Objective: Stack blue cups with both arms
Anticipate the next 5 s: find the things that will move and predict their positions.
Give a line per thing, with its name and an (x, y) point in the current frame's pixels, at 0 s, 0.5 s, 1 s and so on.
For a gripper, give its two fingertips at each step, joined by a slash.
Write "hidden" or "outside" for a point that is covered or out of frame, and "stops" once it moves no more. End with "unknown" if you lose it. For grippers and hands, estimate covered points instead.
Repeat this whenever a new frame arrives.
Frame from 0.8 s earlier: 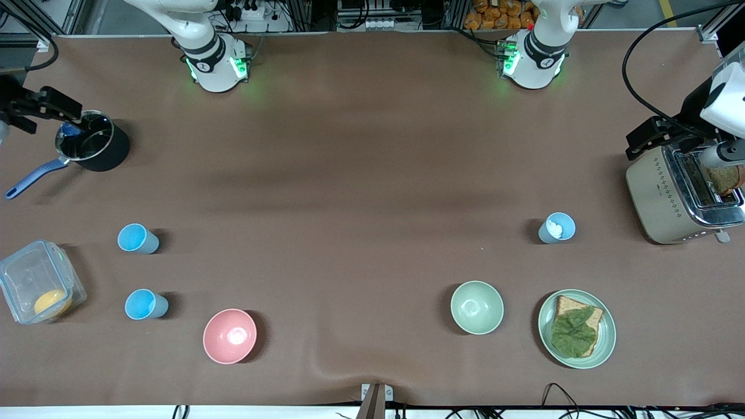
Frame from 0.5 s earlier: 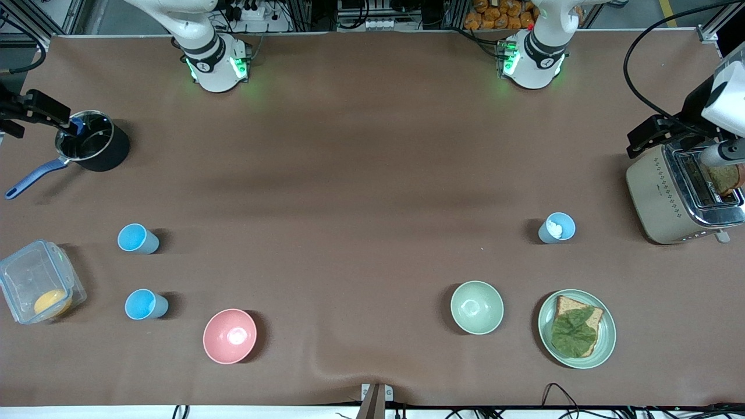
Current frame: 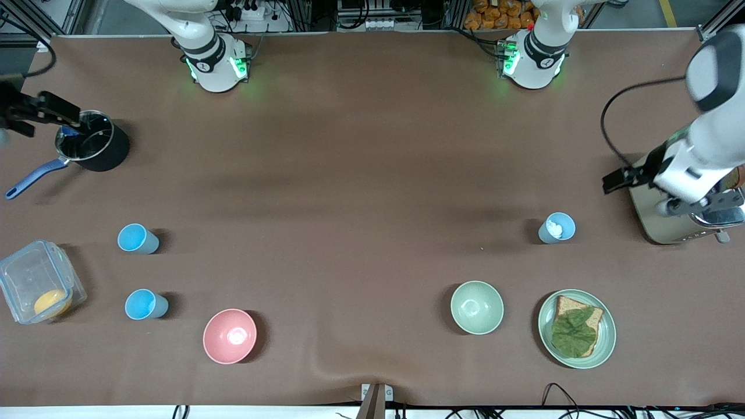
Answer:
blue cup: (137, 239) (137, 239) (137, 239) (138, 239) (140, 240) (140, 240) (142, 235) (171, 214) (221, 190) (286, 178) (359, 183)
blue cup with white contents: (556, 228) (556, 228) (556, 228) (556, 230) (540, 232) (464, 216) (396, 192) (364, 188) stops
robot's left gripper: (608, 189)/(648, 183) (584, 211)/(616, 207) (572, 227)/(595, 224) (573, 229)/(580, 228) (555, 230)/(556, 230) (481, 218)/(481, 218) (403, 184)/(404, 184) (370, 183)/(371, 183) (364, 194)/(387, 190) (478, 206)/(516, 191) (573, 193)/(617, 178)
robot's right gripper: (37, 134)/(85, 131) (108, 189)/(144, 186) (109, 220)/(138, 212) (131, 237)/(160, 227) (143, 239)/(169, 230) (149, 234)/(154, 232) (150, 229)/(152, 228) (175, 209)/(177, 208) (220, 176)/(222, 176) (296, 168)/(298, 168) (352, 169)/(354, 169)

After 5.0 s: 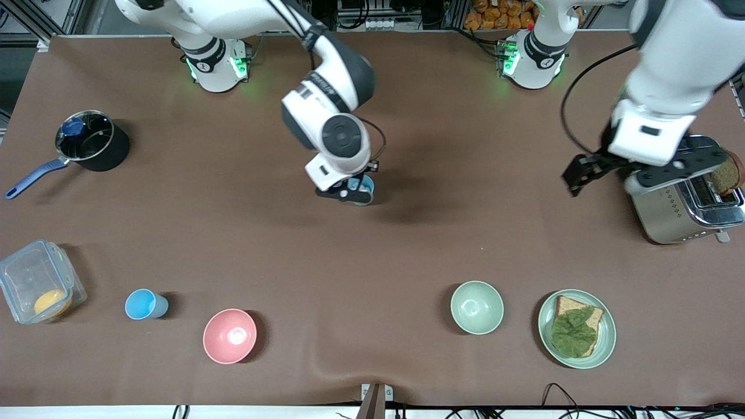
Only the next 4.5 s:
robot's left gripper: (572, 193)/(615, 178) (639, 180)/(687, 169) (648, 174)/(696, 163) (649, 171)/(697, 159) (647, 168)/(695, 158) (648, 168)/(696, 157) (648, 167)/(696, 157) (647, 166)/(695, 158) (648, 166)/(696, 158) (646, 158)/(695, 153)
robot's right gripper: (352, 169)/(354, 169) (364, 175)/(366, 175) (368, 177)/(375, 177) (310, 178)/(345, 180) (205, 188)/(244, 183) (95, 155)/(139, 152) (68, 148)/(114, 144) stops

